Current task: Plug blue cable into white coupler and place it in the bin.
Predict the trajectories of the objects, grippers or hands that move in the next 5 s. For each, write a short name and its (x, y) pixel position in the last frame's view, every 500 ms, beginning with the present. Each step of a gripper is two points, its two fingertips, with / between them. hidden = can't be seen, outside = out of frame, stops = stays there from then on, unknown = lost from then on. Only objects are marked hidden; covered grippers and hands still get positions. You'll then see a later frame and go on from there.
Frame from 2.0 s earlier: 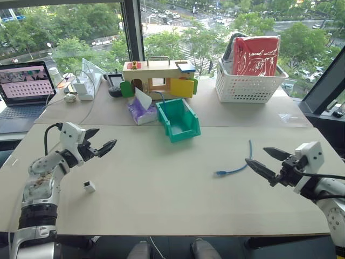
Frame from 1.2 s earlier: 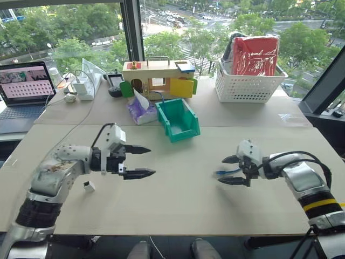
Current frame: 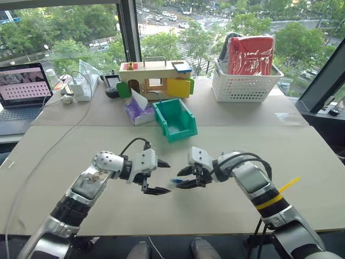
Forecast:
blue cable: (203, 174) (204, 176) (204, 178) (223, 166) (222, 168) (223, 169) (225, 168) (230, 159) (222, 151) (200, 154) (193, 156)
left gripper: (171, 167)/(171, 191) (178, 169)/(176, 193) (176, 183)/(175, 188) (196, 170)/(197, 174) (203, 176)/(204, 180) (203, 175)/(204, 179) (204, 174)/(205, 179) (192, 165)/(196, 181) (133, 140)/(143, 155) (71, 152)/(89, 158) (70, 189)/(94, 188)
right gripper: (177, 175)/(176, 186) (209, 159)/(202, 178) (220, 160)/(211, 179) (219, 167)/(209, 172) (220, 163)/(214, 162) (205, 166)/(200, 165) (208, 171)/(205, 171) (214, 163)/(211, 164) (208, 158)/(205, 159) (189, 162)/(186, 162) (182, 163)/(180, 164)

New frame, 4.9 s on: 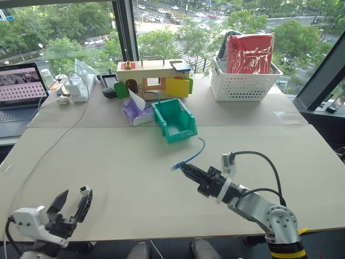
blue cable: (192, 156) (195, 156) (198, 154) (220, 147) (221, 152) (217, 159) (214, 161) (212, 162) (211, 162) (211, 160) (210, 158)
white coupler: (89, 187) (89, 187) (94, 182) (161, 158) (186, 176) stops
left gripper: (68, 189)/(92, 189) (78, 188)/(101, 185) (94, 180)/(100, 179) (164, 157)/(168, 162) (189, 175)/(190, 182) stops
right gripper: (182, 163)/(179, 164) (185, 163)/(182, 164) (188, 161)/(185, 162) (205, 154)/(202, 155) (204, 160)/(201, 161) (202, 168)/(199, 169) (201, 170)/(198, 171) (198, 170)/(196, 172) stops

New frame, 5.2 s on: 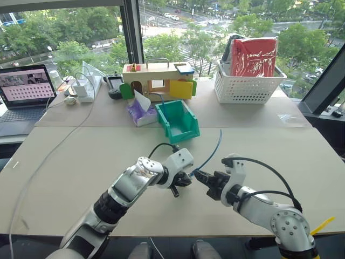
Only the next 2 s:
blue cable: (209, 157) (207, 159) (205, 161) (230, 140) (222, 91)
white coupler: (187, 177) (186, 180) (187, 181) (200, 156) (195, 116)
left gripper: (190, 177)/(192, 182) (189, 180)/(191, 185) (190, 181)/(192, 186) (181, 175)/(191, 194) (178, 152)/(191, 169)
right gripper: (197, 170)/(194, 172) (196, 173)/(193, 175) (197, 174)/(194, 176) (215, 149)/(211, 151) (206, 106)/(203, 108)

